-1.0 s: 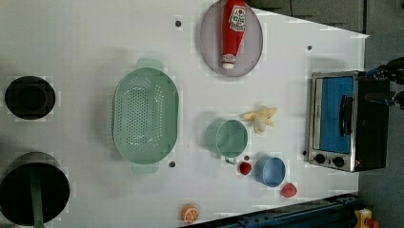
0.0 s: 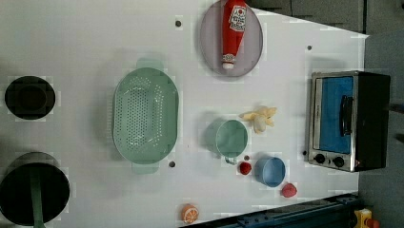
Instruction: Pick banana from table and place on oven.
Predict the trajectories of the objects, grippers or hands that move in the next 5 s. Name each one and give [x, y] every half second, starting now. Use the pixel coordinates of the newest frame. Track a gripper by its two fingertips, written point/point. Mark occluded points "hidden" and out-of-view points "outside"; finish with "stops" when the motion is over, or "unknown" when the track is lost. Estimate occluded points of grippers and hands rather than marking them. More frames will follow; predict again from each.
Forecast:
peeled toy banana: [259, 118] [259, 118] [259, 118] [264, 118] [280, 117] [295, 116] [338, 113] [378, 105] [394, 107] [390, 117] [389, 123]
black two-finger gripper: [386, 107]/[395, 137] [299, 118]/[313, 141] [268, 110]/[283, 129] [261, 110]/[274, 128] [274, 115]/[284, 129] [286, 119]/[293, 129] [327, 119]/[333, 127] outside outside outside outside

